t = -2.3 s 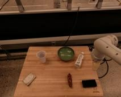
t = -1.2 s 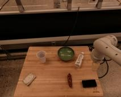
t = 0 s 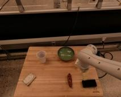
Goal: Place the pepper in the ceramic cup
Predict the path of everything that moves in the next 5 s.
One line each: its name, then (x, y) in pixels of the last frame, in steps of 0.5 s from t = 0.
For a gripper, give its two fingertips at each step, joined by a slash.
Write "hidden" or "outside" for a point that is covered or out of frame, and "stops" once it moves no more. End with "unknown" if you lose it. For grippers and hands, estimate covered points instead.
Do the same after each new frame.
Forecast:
robot's right gripper: (84, 80)/(77, 66) (80, 83)/(72, 70) (79, 86)/(70, 73) (77, 88)/(68, 76) (77, 89)/(68, 77) (77, 90)/(68, 78) (77, 90)/(68, 78) (77, 90)/(68, 79) (76, 90)/(67, 79) stops

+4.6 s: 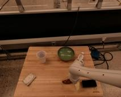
red chili pepper: (69, 81) (69, 81) (69, 81) (69, 81) (69, 81) (69, 81) (69, 81) (69, 80) (69, 77) (68, 74) (67, 71)
robot's right gripper: (76, 90)/(67, 79) (76, 90)/(67, 79) (75, 90)/(67, 78) (75, 90)/(66, 78) (74, 90)/(66, 79) (74, 89)/(66, 79) (71, 86)/(67, 82) (69, 84)/(69, 83) (69, 80)/(68, 80) (69, 76)/(68, 75) (67, 73)/(67, 72)

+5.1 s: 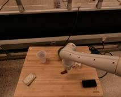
red chili pepper: (67, 70) (64, 67) (61, 64) (58, 61) (55, 58) (52, 57) (49, 56) (48, 56) (45, 55) (43, 54) (42, 54)
robot's right gripper: (67, 73)/(66, 72) (65, 69)/(64, 68) (62, 66)/(62, 65) (60, 63)/(59, 63) (56, 61)/(56, 60) (53, 60)/(52, 59) (50, 59)/(49, 59) (48, 59)/(47, 58) (46, 58)/(45, 58) (44, 57)/(43, 57) (42, 56)/(42, 56)

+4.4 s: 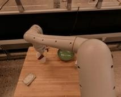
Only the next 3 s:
red chili pepper: (43, 54) (42, 54) (41, 53) (40, 53) (40, 53) (40, 53) (41, 53)
robot's right gripper: (44, 57)/(44, 57) (43, 56)/(42, 56) (42, 56)/(41, 55) (41, 56)/(40, 56) (40, 56)/(40, 55) (42, 57)/(39, 55) (45, 58)/(38, 54)

